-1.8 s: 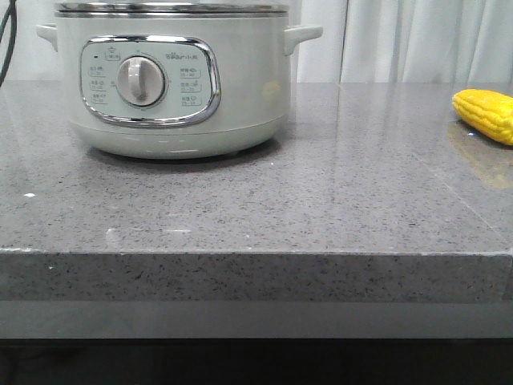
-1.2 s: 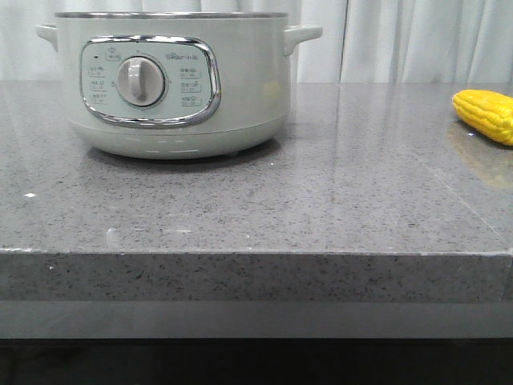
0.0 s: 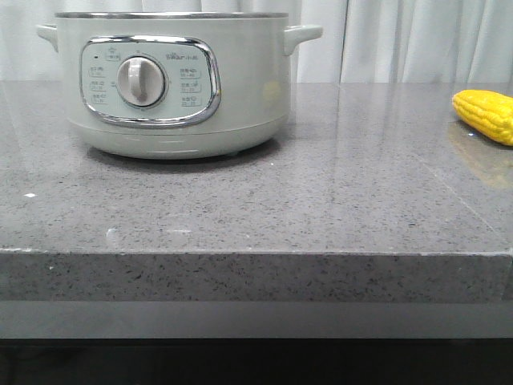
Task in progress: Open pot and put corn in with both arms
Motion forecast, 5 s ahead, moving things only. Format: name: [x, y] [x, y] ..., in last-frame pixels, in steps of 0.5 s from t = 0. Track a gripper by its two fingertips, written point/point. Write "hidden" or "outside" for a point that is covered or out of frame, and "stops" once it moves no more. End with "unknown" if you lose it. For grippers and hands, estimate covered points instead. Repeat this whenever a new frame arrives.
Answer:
yellow corn cob: [489, 117] [489, 117] [489, 117] [491, 117] [487, 87] [481, 38] hidden hidden hidden [181, 19] hidden
robot's right gripper: outside outside [495, 85]/outside [469, 107]/outside [474, 111]/[511, 111] [474, 38]/outside outside outside outside [187, 27]/[217, 27] [182, 25]/[222, 26]

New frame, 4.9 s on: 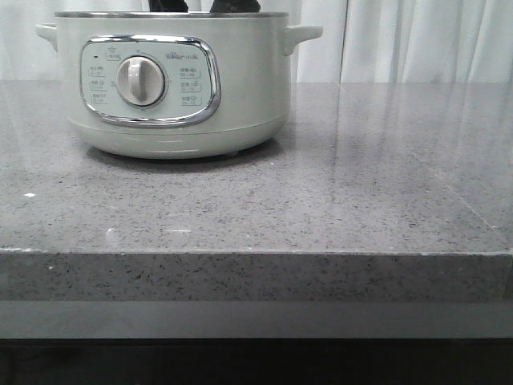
robot's right gripper: [182, 30]/[222, 30] outside outside outside outside outside stops

